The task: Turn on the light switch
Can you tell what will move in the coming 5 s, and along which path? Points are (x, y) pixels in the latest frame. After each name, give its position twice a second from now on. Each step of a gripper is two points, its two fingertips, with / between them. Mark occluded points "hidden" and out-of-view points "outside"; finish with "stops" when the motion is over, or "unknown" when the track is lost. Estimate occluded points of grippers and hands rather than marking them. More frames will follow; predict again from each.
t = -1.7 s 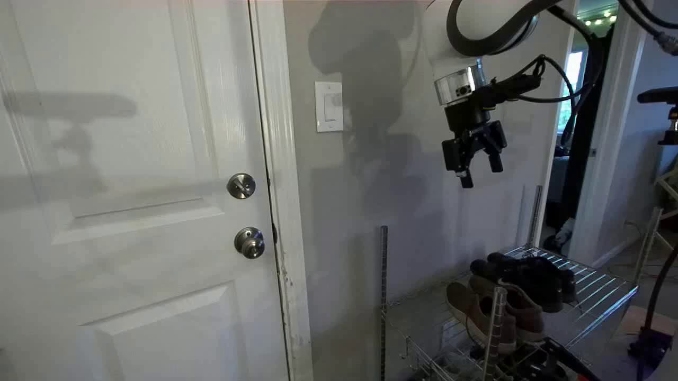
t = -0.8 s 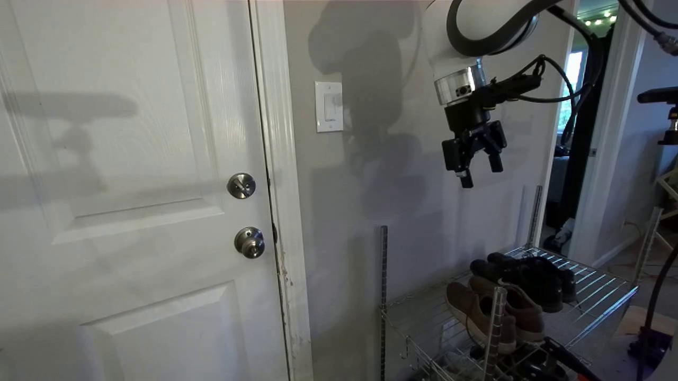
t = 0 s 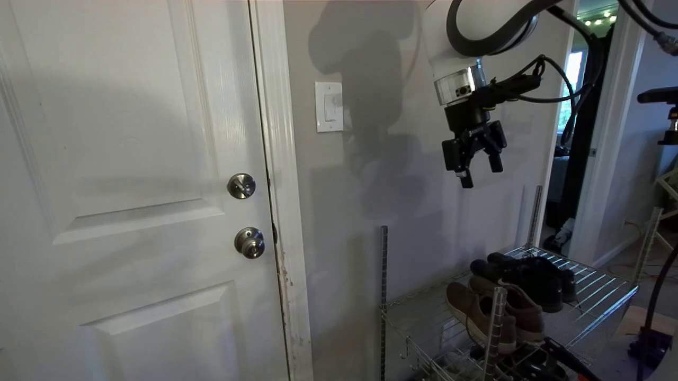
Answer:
gripper: (497, 172)/(470, 187) (497, 172)/(470, 187) (496, 174)/(468, 189) (463, 201)/(431, 216) (428, 208)/(410, 212) (396, 198)/(395, 199) (378, 179)/(376, 179) (368, 161)/(366, 161) (346, 133)/(345, 134) (344, 113)/(342, 113) (348, 110)/(343, 110)

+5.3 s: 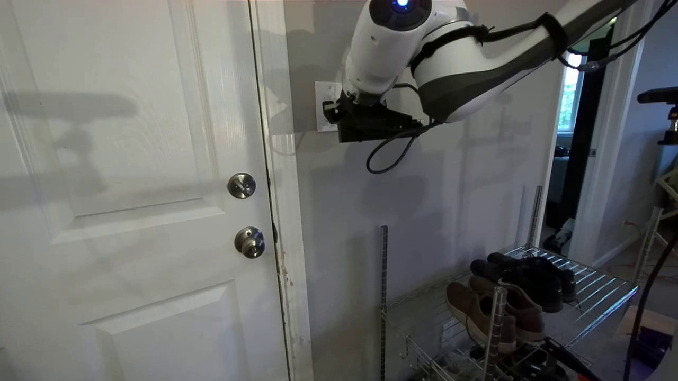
gripper: (355, 124)/(340, 125) (356, 134)/(337, 134) (347, 125)/(344, 125) (347, 125)/(344, 125) (343, 101)/(341, 101) (346, 89)/(345, 89) (342, 95)/(341, 95) (336, 98)/(335, 98) stops

